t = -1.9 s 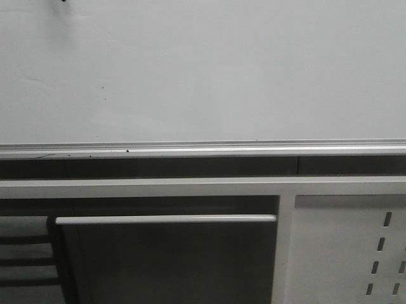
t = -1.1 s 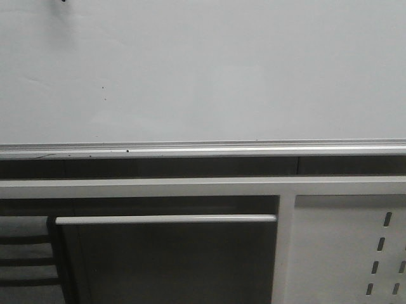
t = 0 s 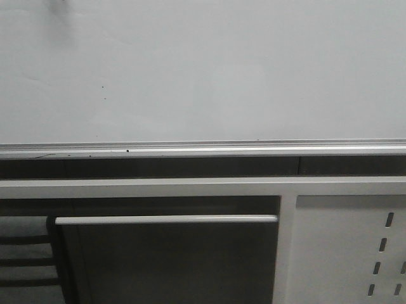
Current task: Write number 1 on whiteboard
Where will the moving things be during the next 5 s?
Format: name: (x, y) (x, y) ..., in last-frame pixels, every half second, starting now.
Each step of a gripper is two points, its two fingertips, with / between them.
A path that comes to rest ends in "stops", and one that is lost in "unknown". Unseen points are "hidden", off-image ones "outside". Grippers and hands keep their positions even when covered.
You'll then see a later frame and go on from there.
white marker with red magnet: (63, 1) (63, 1) (63, 1) (67, 1) (70, 1) (74, 1) (69, 0) (65, 0) (65, 0) (65, 0) hidden

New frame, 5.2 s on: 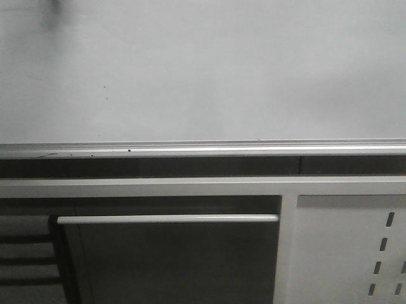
white marker with red magnet: hidden (68, 1) (66, 0) (68, 2) (74, 4) (79, 7) (121, 20) (186, 42) (220, 39) (231, 44) (236, 38)
black robot gripper: outside outside outside outside outside outside outside (211, 46)/(203, 33) (243, 32)/(232, 22) (253, 40)/(242, 29) (253, 40)/(242, 29)

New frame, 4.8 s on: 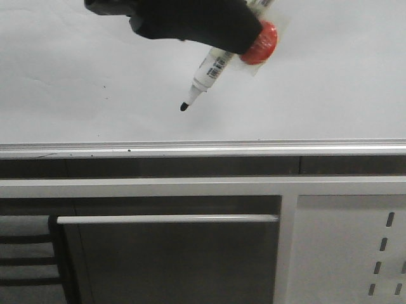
white marker with red magnet: (231, 44) (243, 28) (256, 13) (245, 5) (223, 1) (241, 25) (224, 34) (154, 22) (127, 22) (87, 17) (17, 11)

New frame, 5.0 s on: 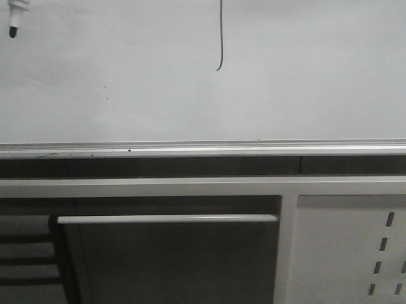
white marker with red magnet: (17, 11) (34, 5) (52, 2) (69, 3) (70, 3) (70, 3) (72, 3) (78, 4) (96, 4) (117, 3) (105, 4)

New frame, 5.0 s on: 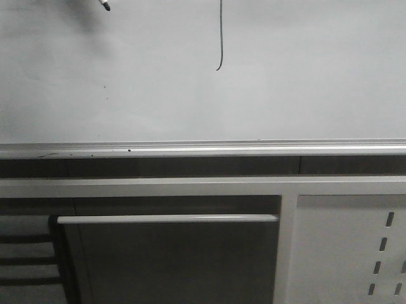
white marker with red magnet: (105, 4) (101, 5) (98, 5) (94, 6) (91, 6) stops

